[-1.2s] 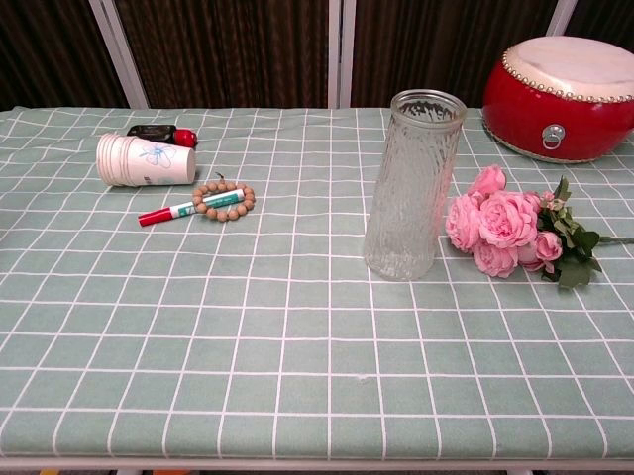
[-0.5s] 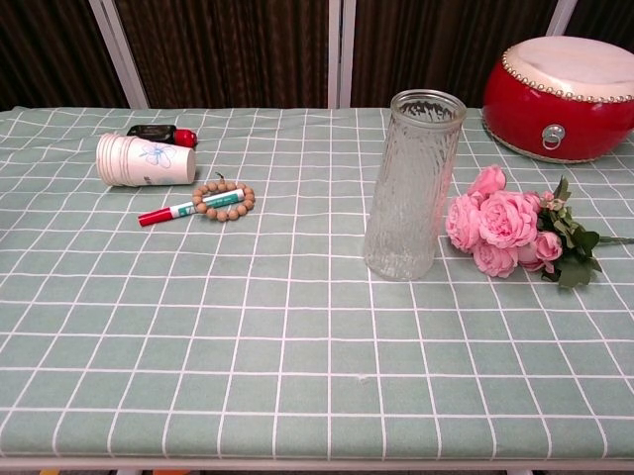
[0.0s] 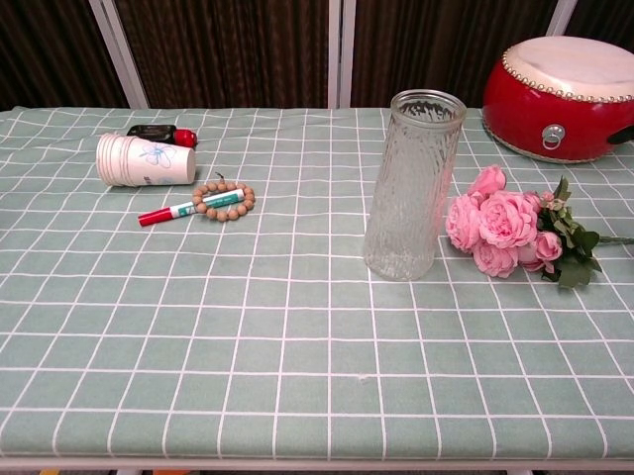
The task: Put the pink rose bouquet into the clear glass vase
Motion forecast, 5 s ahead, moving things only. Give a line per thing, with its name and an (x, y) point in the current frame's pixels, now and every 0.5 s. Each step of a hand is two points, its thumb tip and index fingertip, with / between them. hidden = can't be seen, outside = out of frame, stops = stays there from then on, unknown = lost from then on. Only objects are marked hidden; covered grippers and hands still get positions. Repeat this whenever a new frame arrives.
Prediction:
pink rose bouquet: (527, 229) (527, 229) (529, 230) (548, 236) (606, 158) (630, 37) (553, 2) (467, 0) (462, 4) (441, 29) (424, 47)
right robot hand: (632, 223)/(607, 141) (574, 262)/(512, 170) (550, 278)/(511, 188) (546, 269)/(512, 177) (609, 203)/(616, 89) outside outside outside outside outside (476, 62)/(501, 7)

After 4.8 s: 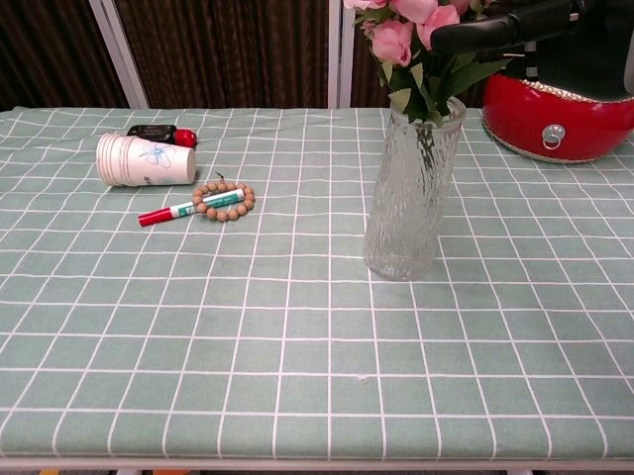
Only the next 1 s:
right robot hand: (432, 40)/(475, 5) (542, 96)/(539, 11) outside

